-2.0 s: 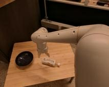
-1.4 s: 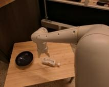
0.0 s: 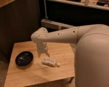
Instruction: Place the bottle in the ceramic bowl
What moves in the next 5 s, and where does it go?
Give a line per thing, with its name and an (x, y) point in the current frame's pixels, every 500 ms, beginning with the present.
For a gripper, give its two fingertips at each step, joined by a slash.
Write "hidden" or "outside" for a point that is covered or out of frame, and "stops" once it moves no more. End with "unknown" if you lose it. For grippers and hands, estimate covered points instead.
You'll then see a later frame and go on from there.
robot's right gripper: (39, 57)/(49, 56) (39, 56)/(49, 52) (42, 52)/(48, 44) (46, 49)/(52, 42) (47, 50)/(52, 43) (48, 53)/(53, 45) (55, 60)/(57, 51) (55, 66)/(57, 57) (55, 67)/(56, 57) (53, 65)/(54, 56) (51, 64)/(52, 55)

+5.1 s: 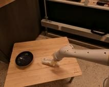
white plastic bottle: (50, 62) (50, 62) (50, 62) (50, 62) (51, 62) (49, 63) (45, 62) (33, 61) (21, 59) (23, 59) (25, 58)
robot's right gripper: (50, 64)/(51, 55) (49, 66)/(50, 57) (48, 67)/(48, 58) (48, 67)/(48, 57) (49, 67)/(50, 58) (49, 64)/(50, 62) (45, 62)/(45, 61) (33, 59)/(32, 58) (21, 61)/(21, 59) (24, 63)/(22, 56) (27, 64)/(24, 54)

